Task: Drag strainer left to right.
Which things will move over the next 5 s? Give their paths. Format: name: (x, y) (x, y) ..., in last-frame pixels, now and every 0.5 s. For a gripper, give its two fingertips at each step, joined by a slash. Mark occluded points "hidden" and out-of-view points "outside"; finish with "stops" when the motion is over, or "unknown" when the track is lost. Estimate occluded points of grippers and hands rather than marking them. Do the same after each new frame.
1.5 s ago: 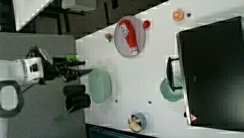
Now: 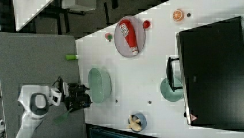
green oval strainer: (100, 85) (100, 85) (101, 86) (106, 86) (112, 85) (120, 83) (132, 79) (139, 78) (141, 79) stops
robot gripper: (90, 89)/(93, 103) (94, 86)/(97, 98) (96, 83)/(97, 94) (101, 83)/(101, 93) (107, 82)/(107, 93) (115, 80)/(116, 90) (129, 76)/(130, 88) (138, 74)/(139, 87) (141, 73)/(143, 88) (139, 73)/(142, 90) (112, 77)/(115, 95)

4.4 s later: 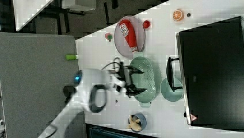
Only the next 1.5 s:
robot gripper: (144, 72)/(147, 89) (118, 76)/(120, 94) (91, 80)/(93, 100) (77, 83)/(78, 103)

